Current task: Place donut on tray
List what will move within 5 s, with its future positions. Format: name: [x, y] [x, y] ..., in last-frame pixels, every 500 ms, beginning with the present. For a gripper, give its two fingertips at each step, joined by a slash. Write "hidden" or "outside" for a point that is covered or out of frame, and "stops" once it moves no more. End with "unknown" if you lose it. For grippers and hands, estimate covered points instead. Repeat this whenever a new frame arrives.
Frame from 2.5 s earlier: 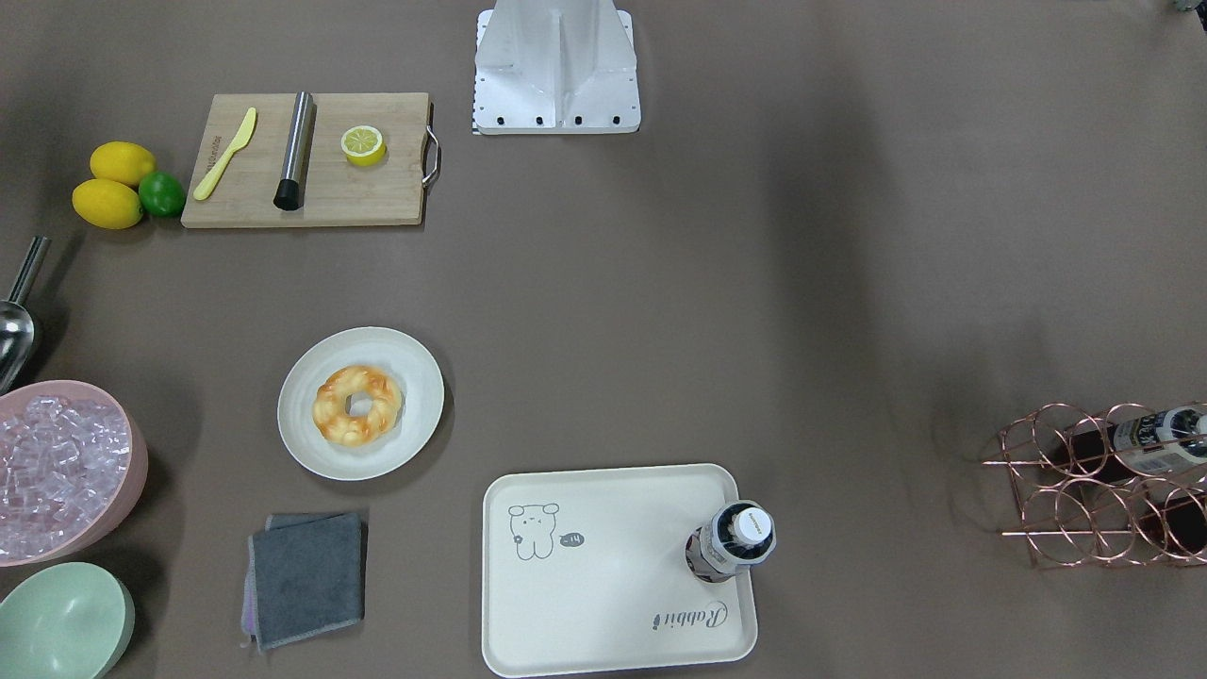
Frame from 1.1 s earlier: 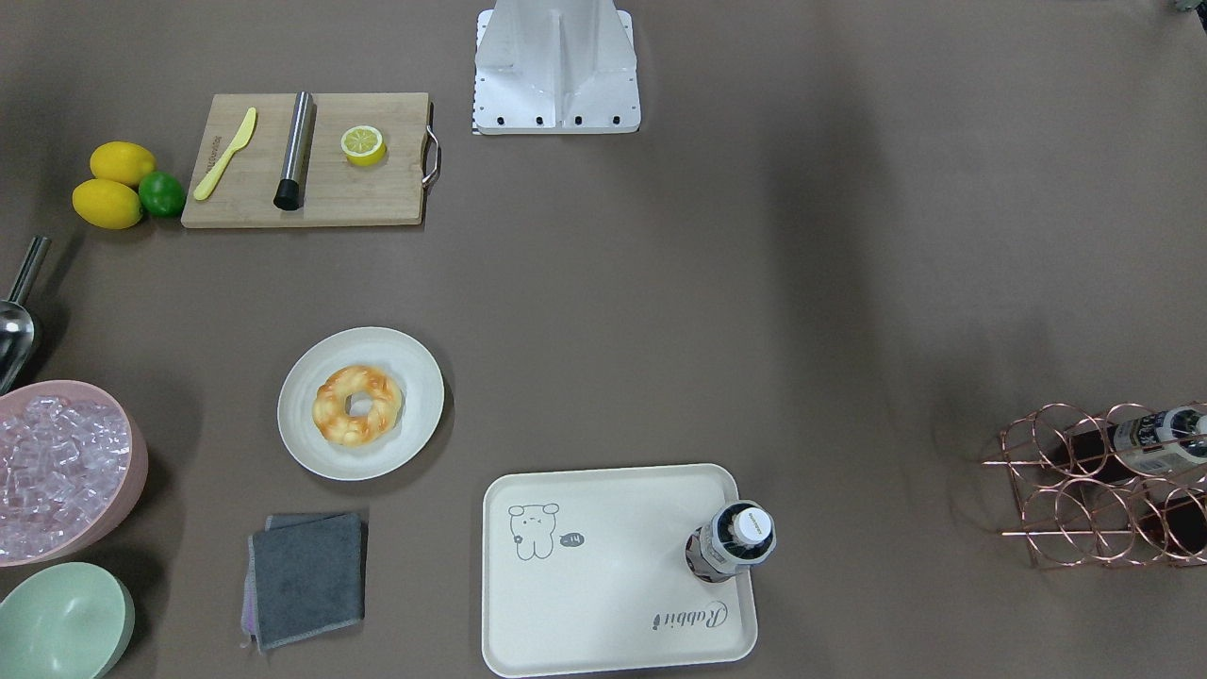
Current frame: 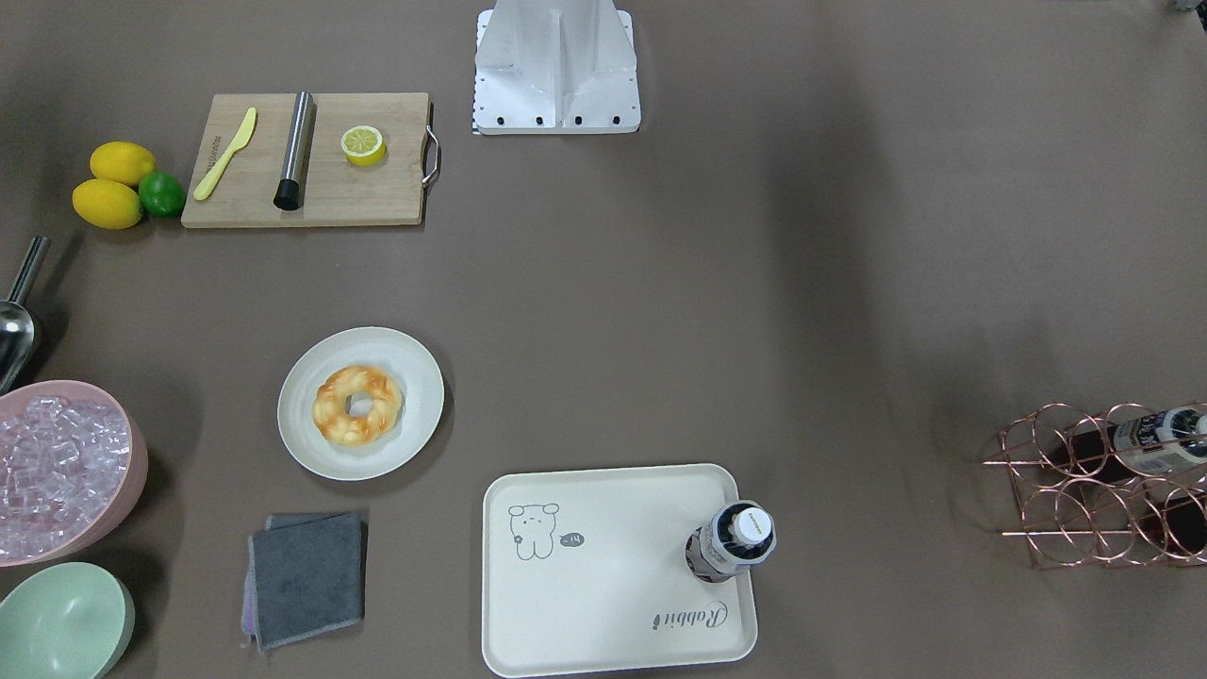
white round plate: [360, 404] [360, 404] [360, 404] [360, 404] [360, 404] [360, 404] [360, 404] [360, 404] [364, 405] [380, 413] [431, 442]
golden donut: [356, 405] [356, 405] [356, 405] [356, 405] [356, 405] [356, 405] [356, 405] [356, 405] [360, 406] [376, 414] [425, 443]
black robot gripper: outside outside outside outside outside [111, 307]/[107, 312] [206, 338]/[201, 344] [301, 368]/[296, 376] [315, 374]/[310, 380] [323, 380]/[319, 384] [366, 397]/[361, 402]

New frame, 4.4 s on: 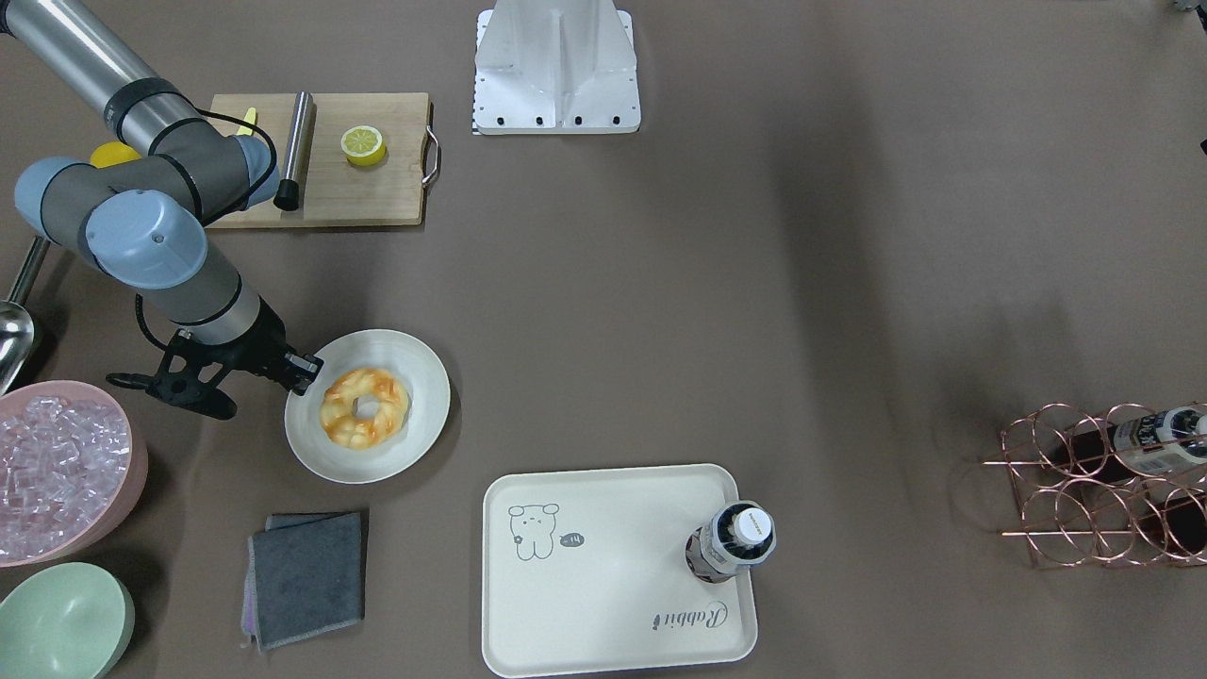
white round plate: [368, 405] [419, 435] [470, 466] [523, 505] [575, 545] [590, 563] stops
golden donut: [364, 407] [413, 436] [462, 466] [514, 504] [566, 541] [580, 558] [581, 565] stops
black robot gripper: [313, 375]/[309, 379] [356, 393]/[351, 397] [401, 413]/[396, 418] [465, 452]/[460, 456] [529, 490]/[524, 494] [550, 507]/[544, 511] [504, 496]/[497, 500] [387, 458]/[381, 461] [270, 419]/[264, 423] outside outside

